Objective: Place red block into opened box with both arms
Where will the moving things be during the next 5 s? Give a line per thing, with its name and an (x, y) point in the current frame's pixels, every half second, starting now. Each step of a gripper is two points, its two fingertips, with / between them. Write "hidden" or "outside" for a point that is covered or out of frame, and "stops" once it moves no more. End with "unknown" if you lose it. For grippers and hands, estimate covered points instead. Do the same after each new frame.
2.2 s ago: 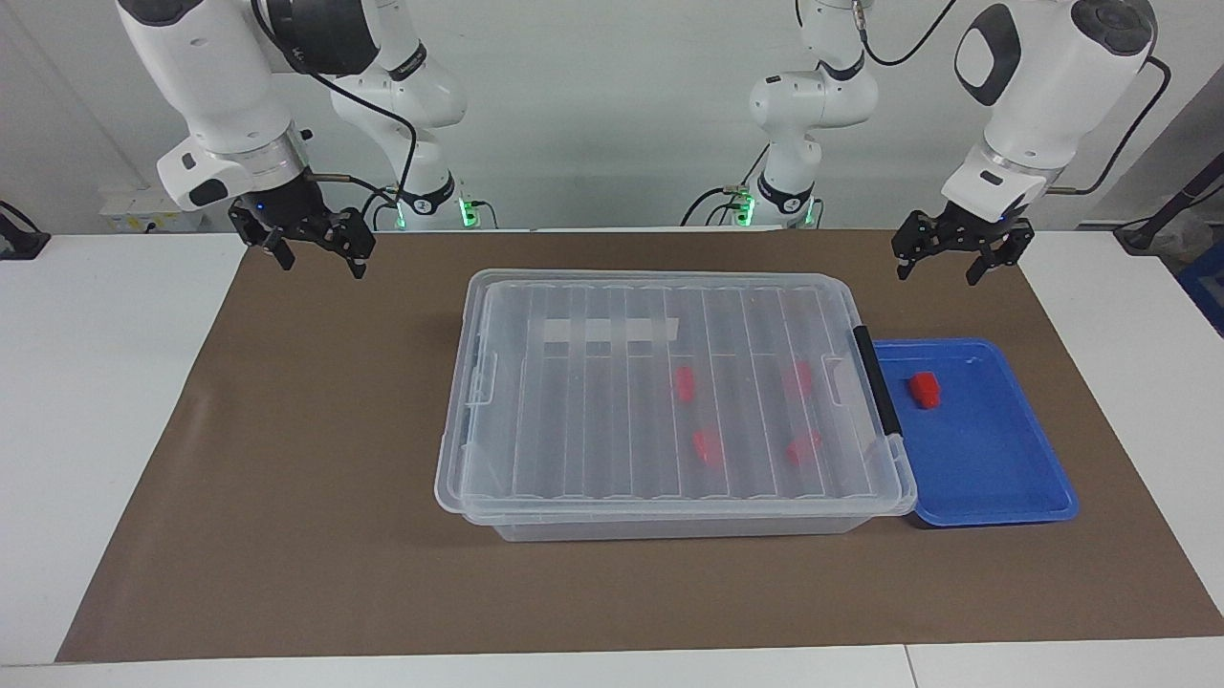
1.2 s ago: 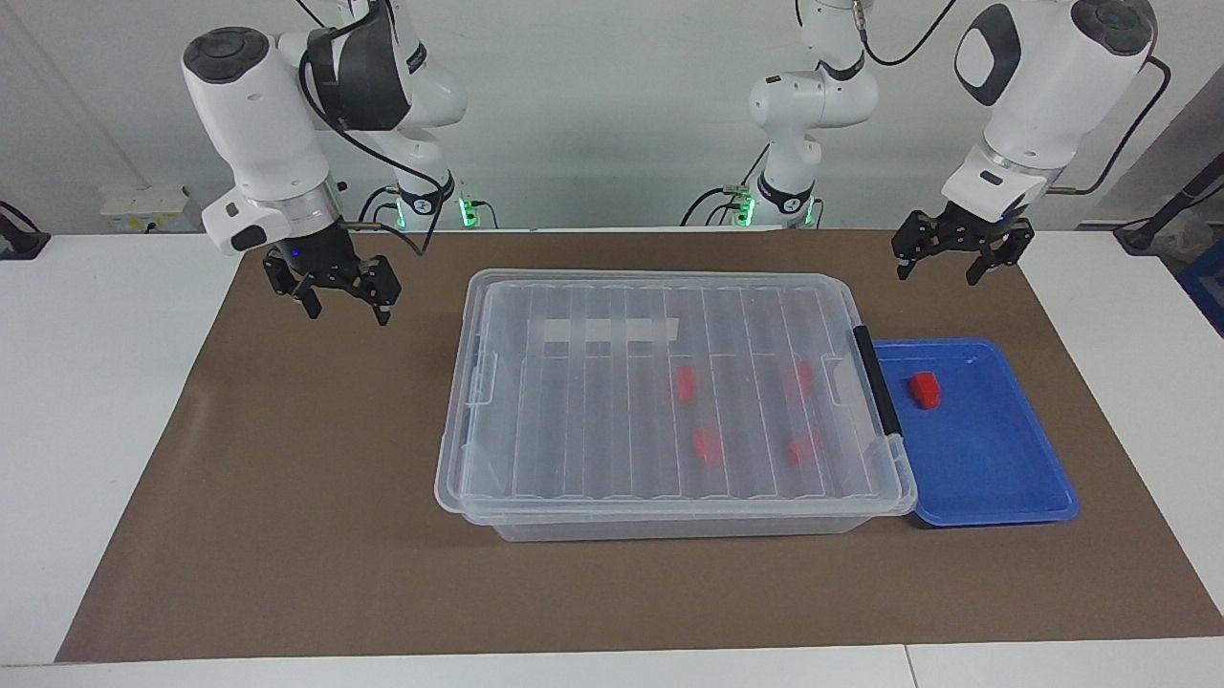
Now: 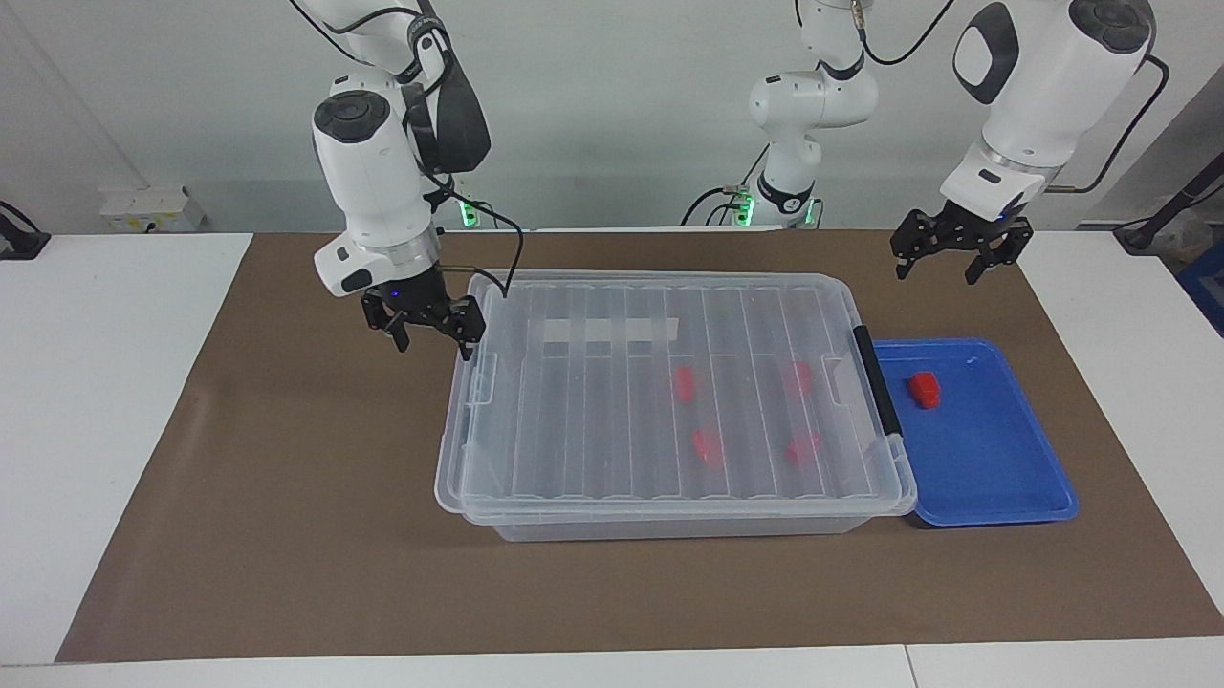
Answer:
clear plastic box lid: (669, 394) (669, 394) (623, 395) (559, 396) (529, 396) (503, 396) stops
red block: (924, 390) (924, 390) (924, 390) (924, 390) (924, 390) (923, 390) (932, 384) (959, 352) (877, 337) (788, 360) (776, 385)
robot's left gripper: (928, 275)/(990, 275) (947, 264)/(1007, 262) (944, 337)/(1001, 333) (935, 373)/(984, 366) (914, 382)/(959, 374) (898, 381)/(943, 375) (909, 383)/(925, 381) (970, 321)/(988, 317) (841, 327)/(853, 318) (762, 366)/(776, 358) (770, 382)/(786, 375)
robot's right gripper: (416, 351)/(474, 359) (416, 348)/(474, 354) (372, 353)/(431, 356) (307, 361)/(369, 359) (278, 362)/(341, 357) (252, 361)/(315, 356) (252, 353)/(316, 348) (298, 313)/(362, 315) (294, 280)/(362, 287) stops

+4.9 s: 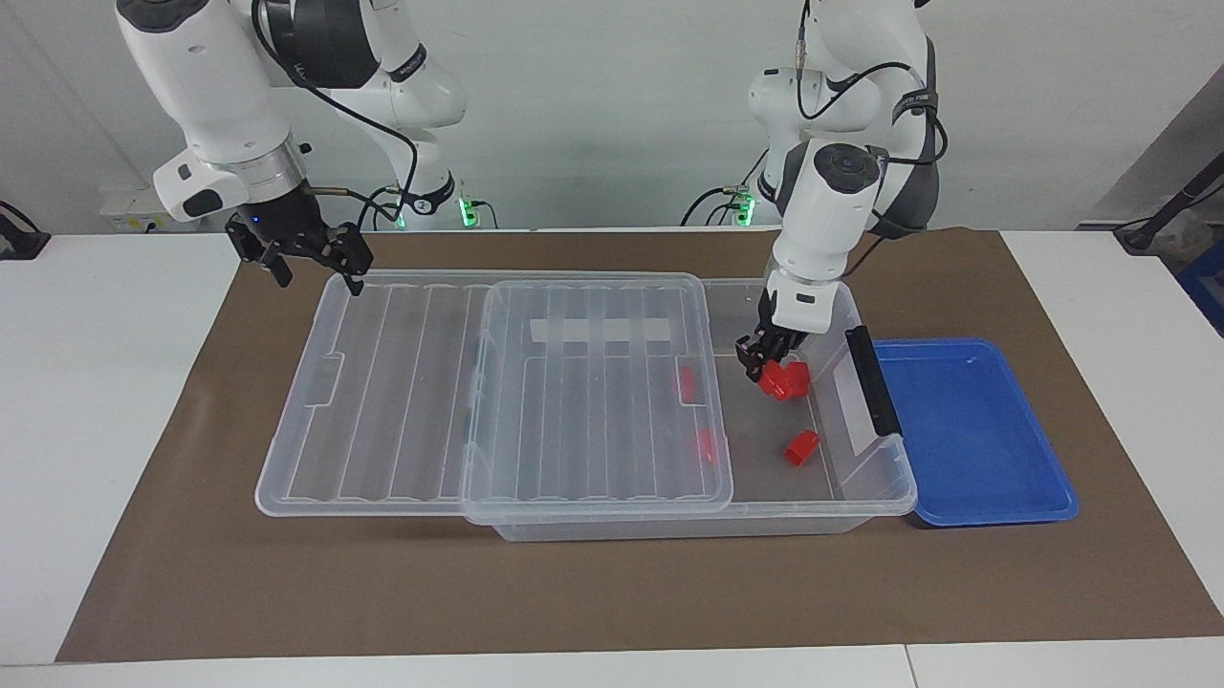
clear plastic box lid: (503, 396) (503, 396) (503, 396) (503, 396) (503, 396) (503, 396) (503, 396) (503, 396) (525, 396) (580, 394) (627, 394)
red block: (775, 378) (779, 401) (771, 414) (766, 417) stops
robot's left gripper: (762, 379)/(777, 372) (760, 402)/(776, 395) (754, 411)/(770, 405) (751, 413)/(767, 407) (743, 414)/(759, 408) (735, 415)/(763, 406) (747, 408)/(792, 390) (818, 365)/(866, 341) (945, 266)/(1006, 255) (954, 248)/(1017, 242) (934, 252)/(997, 248)
robot's right gripper: (289, 282)/(355, 291) (289, 282)/(355, 291) (280, 283)/(346, 292) (276, 285)/(341, 295) (257, 301)/(319, 310) (248, 344)/(261, 346) (257, 366)/(258, 366) (274, 365)/(275, 365) (324, 359)/(324, 359) (379, 356)/(380, 356) (421, 348)/(421, 348)

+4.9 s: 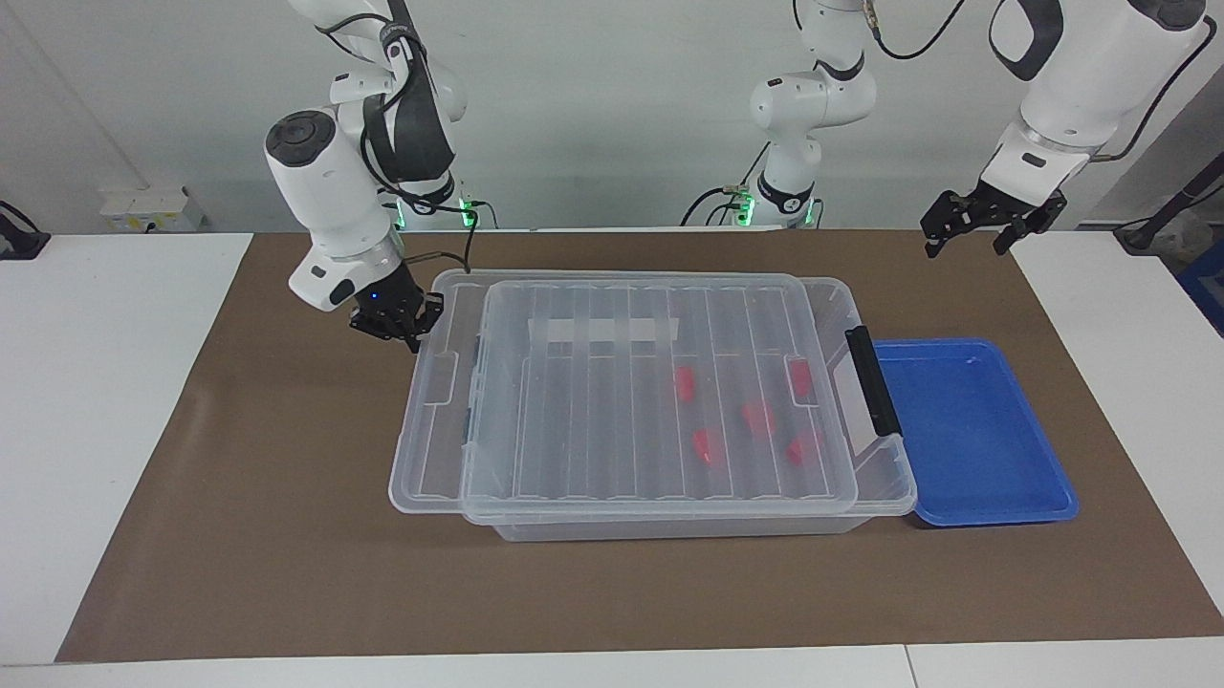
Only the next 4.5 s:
clear plastic box lid: (624, 394) (649, 394) (660, 394) stops
robot's left gripper: (935, 252)/(998, 248) (932, 254)/(995, 250) (891, 255)/(957, 258) (904, 256)/(969, 257) (916, 256)/(981, 256) stops
robot's right gripper: (415, 349)/(416, 349) (441, 343)/(442, 343) (449, 341)/(449, 341) (452, 341)/(453, 340) (395, 334)/(396, 334) (311, 300)/(364, 301) (298, 272)/(368, 274) stops

